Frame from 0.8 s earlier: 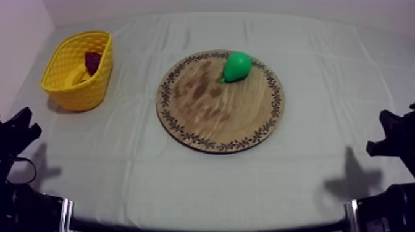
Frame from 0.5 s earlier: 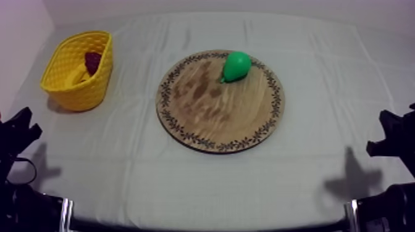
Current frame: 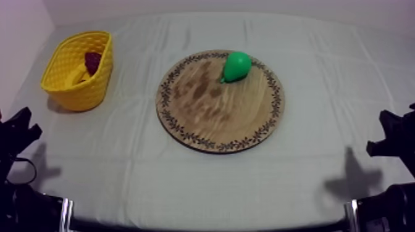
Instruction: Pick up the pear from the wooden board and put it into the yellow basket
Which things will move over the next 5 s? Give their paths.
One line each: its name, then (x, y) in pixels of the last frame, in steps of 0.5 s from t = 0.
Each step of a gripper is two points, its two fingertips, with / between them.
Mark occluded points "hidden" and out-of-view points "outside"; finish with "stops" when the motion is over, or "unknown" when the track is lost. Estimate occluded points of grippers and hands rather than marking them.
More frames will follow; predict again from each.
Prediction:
robot's left gripper: (30, 113)/(30, 113) (14, 87)/(15, 87) (6, 16)/(6, 16) outside outside (180, 5)/(181, 5) (200, 19)/(200, 19) (187, 17)/(219, 30) (194, 28)/(232, 45) (210, 47)/(243, 64) (222, 55)/(252, 75)

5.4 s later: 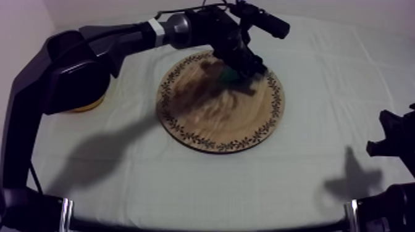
green pear: (237, 67) (226, 52) (173, 24) (109, 23) (92, 38) (76, 53) (73, 69) (82, 80) stops
robot's left gripper: (228, 60)/(250, 74) (222, 51)/(244, 64) (167, 7)/(192, 19) (82, 10)/(107, 15) (51, 43)/(73, 44) (59, 71)/(81, 72) (51, 50)/(85, 47) (46, 32)/(69, 25) (21, 18)/(22, 17) (16, 69)/(16, 69) (33, 103)/(33, 103)

